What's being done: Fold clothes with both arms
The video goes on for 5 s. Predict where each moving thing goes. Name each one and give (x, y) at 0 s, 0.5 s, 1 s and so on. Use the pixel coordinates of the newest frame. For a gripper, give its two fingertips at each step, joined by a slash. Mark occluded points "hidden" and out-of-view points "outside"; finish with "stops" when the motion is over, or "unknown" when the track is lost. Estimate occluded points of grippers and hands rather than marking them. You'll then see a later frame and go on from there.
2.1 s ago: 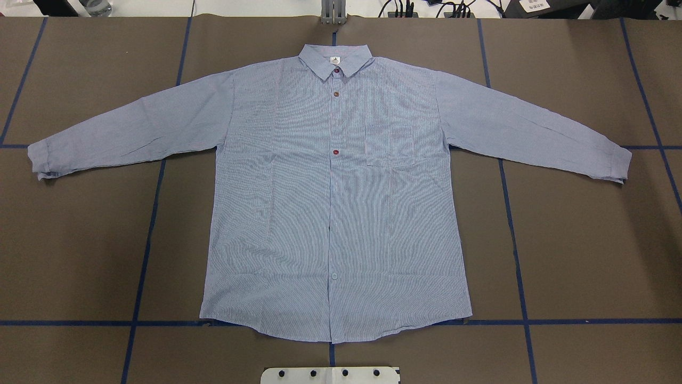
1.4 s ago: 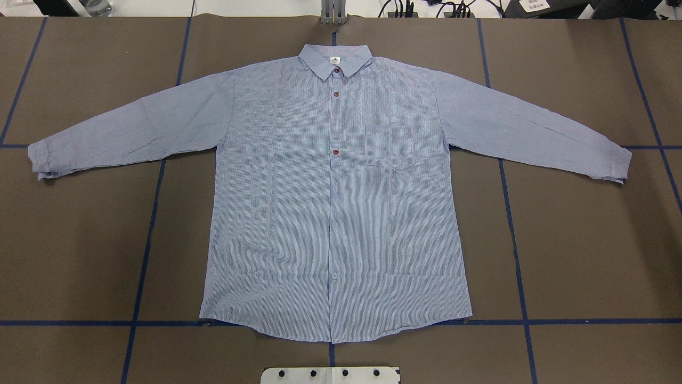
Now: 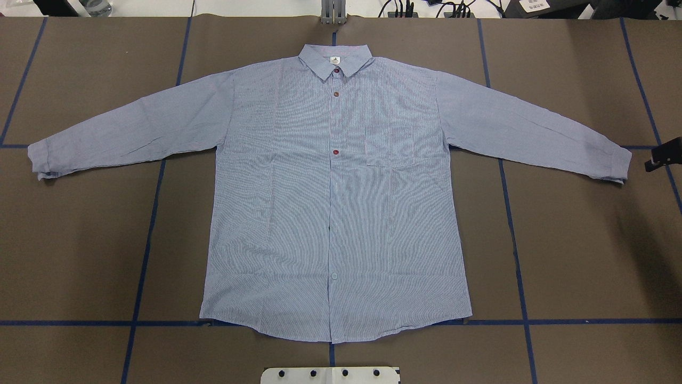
robot's right gripper: (649, 168)/outside (633, 166)/(671, 178) (617, 160)/(651, 175) (609, 166)/(642, 180) (607, 168)/(639, 182) (602, 164)/(633, 179) (602, 166)/(631, 180) (601, 169)/(625, 180) (606, 171)/(613, 175) (599, 159)/(601, 160) (529, 133)/(532, 133)

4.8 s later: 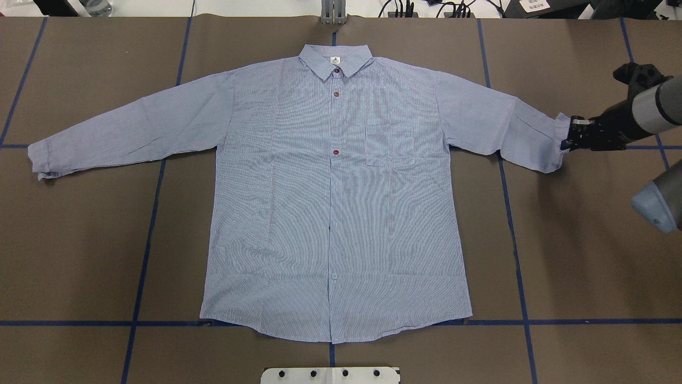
light blue striped shirt: (326, 187) (318, 188) (312, 190) stops
robot's left gripper: outside outside outside outside outside outside outside outside outside outside/(30, 123) (15, 133)/(47, 138)
robot's right gripper: (561, 145)/(563, 146) (454, 111)/(457, 112) (373, 105)/(375, 106) (318, 95)/(321, 96) (297, 95)/(300, 96) (291, 95)/(296, 97) (263, 86)/(291, 98) (282, 79)/(320, 98) (362, 99)/(400, 119) (421, 122)/(459, 140) (433, 127)/(471, 145)

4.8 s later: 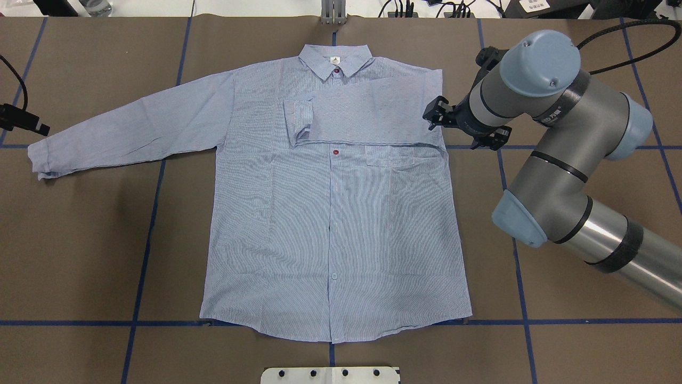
light blue striped shirt: (310, 191) (310, 191) (310, 191) (310, 191) (310, 191) (312, 191) (318, 192) (326, 196) (332, 198) stops
robot's left gripper: (13, 126)/(46, 132) (15, 144)/(49, 145) (21, 155)/(54, 153) (26, 161)/(53, 159) (33, 165)/(51, 164) (52, 157)/(53, 157) (108, 122)/(108, 121) (220, 102)/(221, 102) (316, 95)/(316, 95) (368, 103)/(368, 103) (383, 116)/(384, 116)
robot's right gripper: (432, 127)/(470, 145) (434, 127)/(472, 144) (432, 128)/(471, 144) (431, 128)/(470, 144) (428, 127)/(467, 144) (426, 127)/(465, 143) (436, 116)/(476, 131) (478, 109)/(520, 119) (496, 111)/(538, 119) stops

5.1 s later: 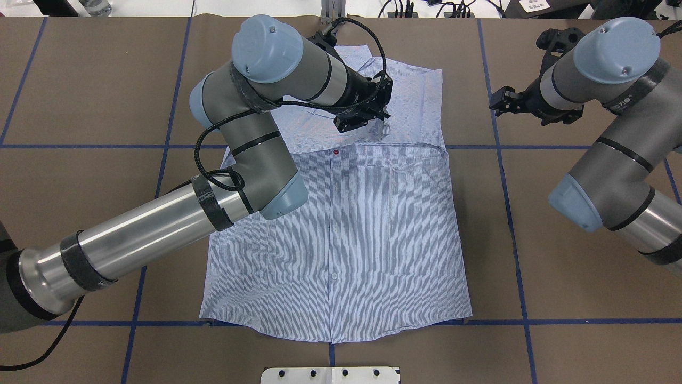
robot's left gripper: (384, 117)/(385, 117) (397, 117)/(408, 107) (388, 125)/(421, 94) (347, 137)/(380, 109) (296, 145)/(329, 120) (265, 141)/(299, 124) (254, 130)/(288, 114) (252, 126)/(285, 109) (251, 126)/(284, 108) (249, 128)/(283, 110) (246, 130)/(279, 114)
robot's right gripper: (498, 113)/(540, 121) (501, 114)/(544, 123) (497, 123)/(540, 133) (447, 175)/(486, 193) (430, 230)/(468, 251) (426, 268)/(463, 292) (437, 288)/(473, 314) (441, 290)/(476, 317) (444, 292)/(477, 318) (447, 296)/(476, 319) (460, 302)/(474, 314)

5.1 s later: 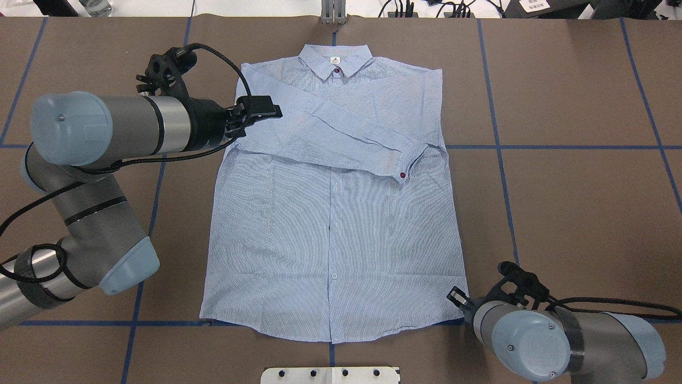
robot's left gripper: (245, 130)/(279, 114) (244, 130)/(277, 113) (197, 169)/(231, 154) (205, 273)/(243, 259) (200, 307)/(239, 292) (195, 311)/(232, 296) (187, 312)/(221, 298) (188, 311)/(218, 300) (194, 310)/(213, 302) (193, 311)/(213, 303) (190, 315)/(207, 308)

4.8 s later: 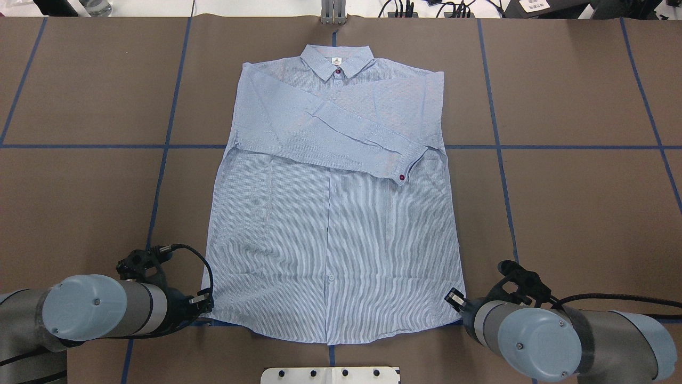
light blue striped shirt: (335, 201) (335, 201) (335, 201) (335, 204) (333, 206) (332, 189) (333, 161) (334, 146) (334, 140) (334, 134) (335, 130)
robot's left gripper: (191, 313)/(210, 306) (193, 317)/(203, 313) (201, 317)/(201, 317) (196, 323)/(196, 323) (196, 327)/(196, 327) (197, 284)/(198, 284) (190, 200)/(190, 200) (199, 154)/(199, 154) (203, 129)/(203, 129) (213, 104)/(213, 104) (225, 92)/(225, 92)
robot's right gripper: (462, 310)/(463, 311) (463, 310)/(463, 311) (463, 310)/(463, 311) (463, 307)/(463, 308) (464, 303)/(465, 303) (454, 245)/(454, 245) (457, 185)/(457, 186) (460, 135)/(461, 136) (459, 102)/(459, 103) (455, 89)/(456, 90) (451, 91)/(451, 91)

